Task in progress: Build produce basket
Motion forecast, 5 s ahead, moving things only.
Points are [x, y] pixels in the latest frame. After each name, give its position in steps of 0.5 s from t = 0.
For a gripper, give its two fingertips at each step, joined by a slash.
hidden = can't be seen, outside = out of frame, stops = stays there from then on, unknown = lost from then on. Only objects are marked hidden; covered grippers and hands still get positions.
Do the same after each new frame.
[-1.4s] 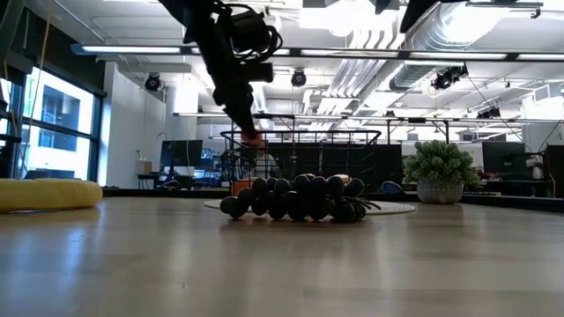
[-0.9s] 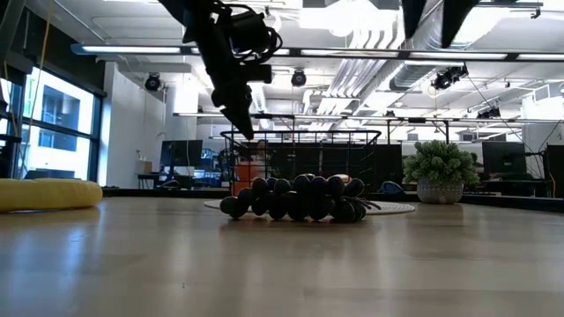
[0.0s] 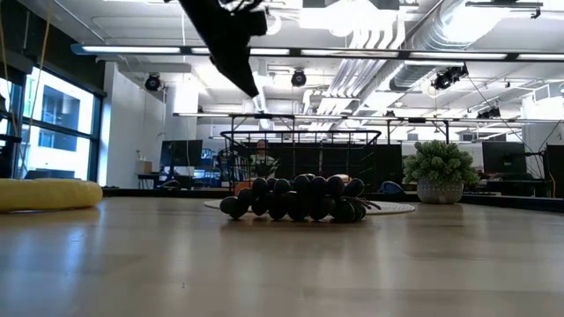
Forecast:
reddish sweet potato: hidden hidden hidden hidden hidden hidden [481, 74] [375, 67] [351, 85] [337, 119] [334, 143]
robot's left gripper: [254, 96]/[256, 96] [254, 86]/[255, 82] [253, 81]/[253, 75] [250, 82]/[249, 77] [250, 83]/[249, 77] [246, 84]/[248, 76] [238, 76]/[240, 69] [230, 82]/[234, 78] [225, 86]/[233, 77] [207, 92]/[218, 81] [180, 89]/[191, 73]
robot's right gripper: outside outside outside outside outside outside [448, 80]/[457, 83] [359, 63]/[365, 66] [330, 70]/[334, 72] [316, 114]/[318, 116] [314, 141]/[315, 142]

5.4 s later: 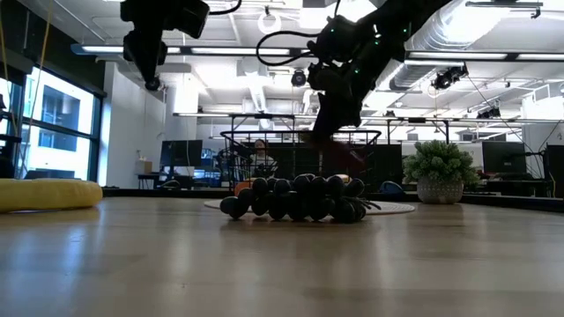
reddish sweet potato: [334, 151] [331, 162] [327, 173] [324, 181] stops
robot's left gripper: [150, 80]/[154, 61] [127, 80]/[115, 60] [106, 53]/[77, 26] [7, 29]/outside outside outside outside outside outside outside [19, 90]/outside
robot's right gripper: [312, 139]/[316, 143] [302, 117]/[311, 125] [299, 105]/[310, 115] [303, 90]/[313, 100] [301, 86]/[311, 97] [301, 86]/[311, 97] [301, 86]/[311, 97] [302, 87]/[312, 98] [304, 87]/[314, 98] [304, 75]/[313, 89] [302, 40]/[309, 59]

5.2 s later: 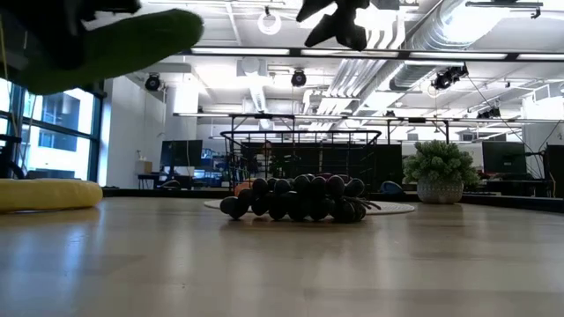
green cucumber: [109, 52] [197, 60] [239, 34] [245, 27] [249, 27] [257, 39] [286, 88] [311, 123] [311, 148] [310, 169] [308, 171]
robot's left gripper: [85, 87]/[74, 73] [188, 87]/[188, 78] [240, 59]/[241, 50] [252, 47]/[254, 38] [252, 51]/[255, 42] [251, 55]/[255, 42] [245, 65]/[253, 49] [235, 79]/[247, 63] [222, 96]/[236, 83] [201, 113]/[216, 102] [159, 106]/[168, 102]
robot's right gripper: [299, 22]/[306, 43] outside/[288, 24] outside/[279, 27] outside/[259, 20] [247, 13]/[253, 24] [251, 23]/[257, 34] [280, 72]/[286, 79] [306, 114]/[308, 118] [320, 133]/[321, 137] [323, 133]/[326, 140] [312, 115]/[322, 123]

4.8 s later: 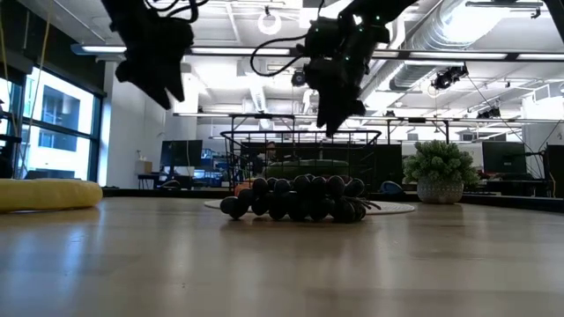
robot's left gripper: [172, 108]/[184, 102] [155, 107]/[159, 104] [153, 107]/[155, 105] [153, 107]/[156, 105] [153, 107]/[156, 105] [149, 108]/[150, 103] [144, 109]/[146, 104] [144, 109]/[146, 104] [144, 109]/[146, 104] [150, 108]/[153, 102] [174, 101]/[180, 95]
robot's right gripper: [319, 128]/[327, 136] [303, 86]/[316, 98] [336, 79]/[351, 87] [412, 79]/[425, 81] [507, 48]/[531, 55] outside outside outside outside outside [386, 78]/[400, 91]

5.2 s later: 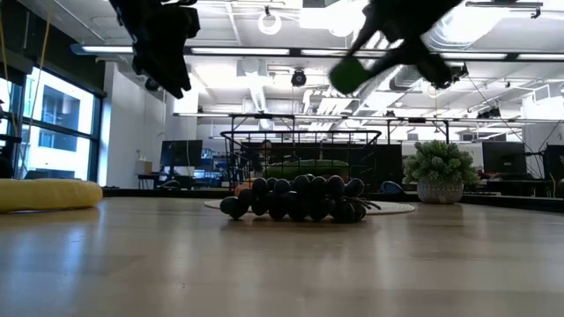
green lime: [348, 75] [313, 66] [313, 78] [303, 113] [296, 139] [295, 147] [296, 151] [299, 159] hidden hidden hidden
yellow banana: [42, 195] [42, 195] [42, 195] [42, 195] [42, 195] [42, 195] [42, 195] [42, 195] [45, 188] [49, 180] [90, 152]
robot's left gripper: [182, 97]/[189, 91] [178, 99]/[187, 92] [155, 109]/[174, 101] [122, 114]/[147, 110] [83, 128]/[110, 133] [64, 149]/[90, 163] [58, 164]/[83, 181] [53, 180]/[75, 200] [63, 193]/[77, 209] [70, 188]/[80, 197] [121, 149]/[131, 150]
robot's right gripper: [344, 67]/[355, 80] [310, 55]/[316, 65] [311, 73]/[315, 81] [297, 118]/[301, 125] [287, 131]/[292, 137] [291, 142]/[297, 147] [290, 142]/[299, 149] [291, 143]/[302, 151] [290, 133]/[301, 141] [291, 124]/[301, 132] [293, 119]/[305, 128]

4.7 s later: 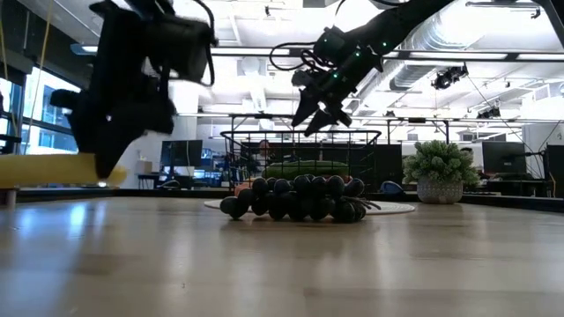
yellow banana: [55, 170] [113, 140] [160, 115] [183, 83] [202, 86] [205, 88] [205, 86] [208, 87] [213, 88] [220, 89] [226, 94]
robot's left gripper: [89, 173]/[99, 178] [145, 135]/[155, 134] [183, 112]/[190, 106] [207, 79]/[210, 68] [223, 71]/[225, 61] [219, 77]/[221, 77] [219, 75]/[220, 78] [219, 75]/[220, 78] [228, 79]/[228, 82] [233, 76]/[234, 80] [237, 81]/[238, 87]
robot's right gripper: [292, 126]/[304, 134] [295, 108]/[307, 119] [298, 86]/[310, 99] [287, 58]/[296, 75] [269, 28]/[278, 52] [262, 43]/[276, 64] [237, 46]/[247, 68] [239, 46]/[247, 68] [238, 48]/[247, 70] [238, 55]/[248, 76] [244, 65]/[248, 74]

